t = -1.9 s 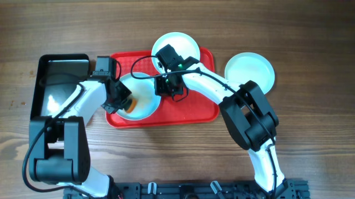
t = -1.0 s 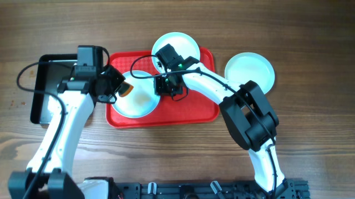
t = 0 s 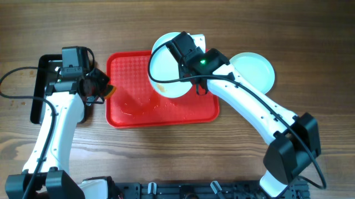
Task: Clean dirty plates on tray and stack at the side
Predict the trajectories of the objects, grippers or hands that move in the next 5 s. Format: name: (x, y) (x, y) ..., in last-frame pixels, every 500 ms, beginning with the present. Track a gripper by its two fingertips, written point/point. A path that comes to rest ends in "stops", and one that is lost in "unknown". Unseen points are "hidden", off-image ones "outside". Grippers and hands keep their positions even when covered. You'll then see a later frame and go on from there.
light blue plate: (171, 72) (169, 66) (166, 60) (164, 55) (192, 63) (234, 62) (249, 67) (250, 72) stops
light blue plate: (176, 55) (176, 55) (176, 55) (176, 55) (176, 55) (176, 55) (176, 55) (176, 55) (175, 63) (174, 76) (176, 82)
orange and green sponge: (109, 91) (109, 91) (109, 91) (109, 91) (109, 91) (109, 91) (110, 92) (113, 93) stops
robot's left gripper: (101, 84)/(101, 84) (101, 84)/(101, 84) (101, 84)/(101, 84) (101, 84)/(101, 84) (101, 84)/(101, 84) (101, 84)/(101, 84) (101, 85)/(101, 85) (109, 86)/(109, 86) (110, 87)/(110, 87) (111, 86)/(111, 86) (111, 84)/(111, 84)
robot's right gripper: (194, 68)/(195, 68) (200, 61)/(200, 61) (185, 59)/(186, 59) (180, 58)/(180, 58) (206, 65)/(206, 65) (268, 65)/(269, 65) (273, 73)/(278, 75) (218, 53)/(233, 55) (191, 61)/(199, 63) (196, 78)/(196, 79) (191, 70)/(201, 69)

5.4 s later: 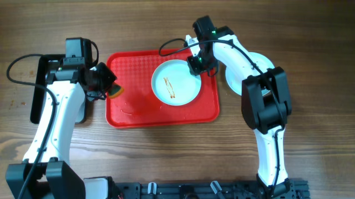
light blue plate: (176, 82) (163, 81) (151, 84) (150, 86) (149, 83) (148, 84) (148, 85) (150, 82) (149, 85) (148, 85) (148, 89)
orange and green sponge: (115, 91) (115, 85) (133, 86) (149, 93) (143, 83) (144, 87) (147, 93) (147, 86) (151, 89) (150, 79) (150, 85)
robot's left gripper: (110, 83)/(111, 83) (110, 76)/(110, 76) (136, 76)/(136, 76) (152, 91)/(152, 91) (136, 72)/(136, 72) (160, 82)/(160, 82) (140, 88)/(140, 88) (151, 81)/(151, 81) (157, 85)/(157, 85) (140, 75)/(140, 75) (122, 99)/(122, 99)
robot's right gripper: (192, 73)/(197, 71) (186, 83)/(186, 83) (172, 85)/(173, 85) (173, 85)/(173, 85) (172, 84)/(172, 84) (172, 84)/(172, 84) (170, 86)/(171, 86) (173, 85)/(173, 85) (171, 86)/(172, 86) (172, 86)/(172, 86) (165, 88)/(165, 88)

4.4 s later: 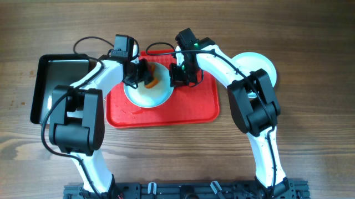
light blue plate: (149, 85) (148, 88) (147, 91) (145, 83) (145, 83) (145, 82) (149, 79) (168, 67) (187, 55) (185, 61) (223, 66)
orange and green sponge: (150, 77) (150, 84) (150, 90) (148, 80) (141, 79) (134, 78) (126, 78) (120, 81) (113, 83) stops
robot's left gripper: (149, 75)/(149, 75) (122, 99)/(122, 98) (139, 96)/(139, 96) (141, 80)/(141, 80) (129, 88)/(129, 88) (136, 88)/(136, 88) (130, 73)/(130, 73) (108, 77)/(108, 77) stops
robot's right gripper: (172, 86)/(172, 86) (165, 88)/(165, 88) (169, 86)/(169, 86) (169, 85)/(170, 85) (168, 82)/(169, 82) (167, 82)/(167, 82) (171, 82)/(172, 82) (205, 63)/(205, 63) (202, 54)/(202, 54) (201, 60)/(201, 60) (256, 58)/(256, 58)

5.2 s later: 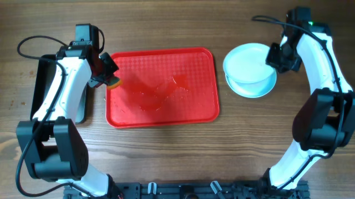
light blue plate: (249, 64) (248, 75) stops
orange and green sponge: (113, 83) (113, 83) (91, 84) (74, 86) (71, 89) stops
robot's left gripper: (110, 75)/(110, 75) (110, 75)/(110, 75) (99, 79)/(99, 78) (68, 80)/(68, 80) (58, 100)/(76, 81) (42, 78)/(63, 55) (42, 78)/(64, 56) (42, 78)/(64, 56) (42, 78)/(64, 56) (42, 78)/(64, 56) (47, 58)/(73, 36)
robot's right gripper: (274, 67)/(275, 68) (269, 84)/(271, 84) (259, 66)/(270, 70) (209, 59)/(226, 60) (209, 62)/(227, 63) (228, 40)/(260, 38) (257, 42)/(290, 51) (271, 83)/(304, 85) (254, 99)/(283, 98) (251, 101)/(279, 100) (250, 101)/(279, 100)

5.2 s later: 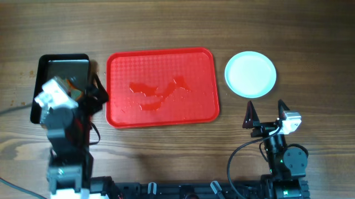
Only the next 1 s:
robot's left gripper: (69, 88)/(94, 74) (87, 104)/(116, 102) (90, 106)/(118, 104)

